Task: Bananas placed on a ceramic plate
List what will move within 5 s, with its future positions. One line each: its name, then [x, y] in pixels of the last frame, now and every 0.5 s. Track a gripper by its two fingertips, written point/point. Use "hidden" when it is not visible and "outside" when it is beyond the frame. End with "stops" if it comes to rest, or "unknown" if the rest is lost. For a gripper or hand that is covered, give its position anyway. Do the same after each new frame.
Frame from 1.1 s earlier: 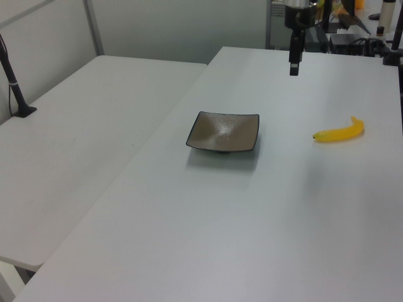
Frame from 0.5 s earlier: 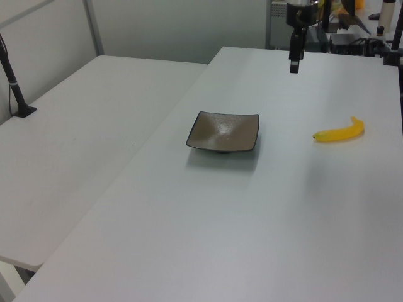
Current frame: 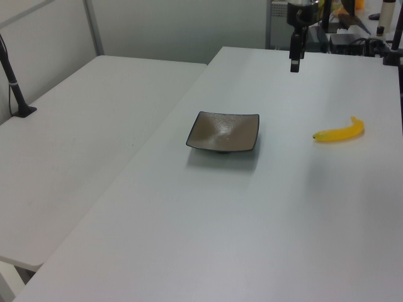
yellow banana: [342, 133] [342, 133] [342, 133] [342, 133] [342, 133] [342, 133] [342, 133] [342, 133] [342, 132] [331, 123] [306, 102]
gripper: [300, 59]/[294, 72] [301, 59]/[296, 71] [316, 64]/[315, 76] [336, 75]/[347, 85] [340, 90]/[355, 99] [342, 109]/[358, 119] [343, 122]/[359, 132] [346, 129]/[357, 135] [349, 132]/[354, 134] [339, 124]/[344, 127] [314, 103]/[316, 106]

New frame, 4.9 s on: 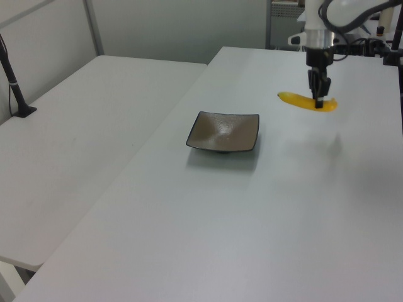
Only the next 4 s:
yellow banana: [309, 103] [291, 91] [261, 102] [234, 125] [215, 135] stops
gripper: [317, 106]/[319, 109] [297, 94]/[298, 97] [265, 99]/[262, 101] [237, 107]/[229, 110] [236, 102]/[220, 107] [256, 92]/[245, 102] [285, 87]/[277, 100] [300, 85]/[295, 100] [301, 71]/[293, 84]

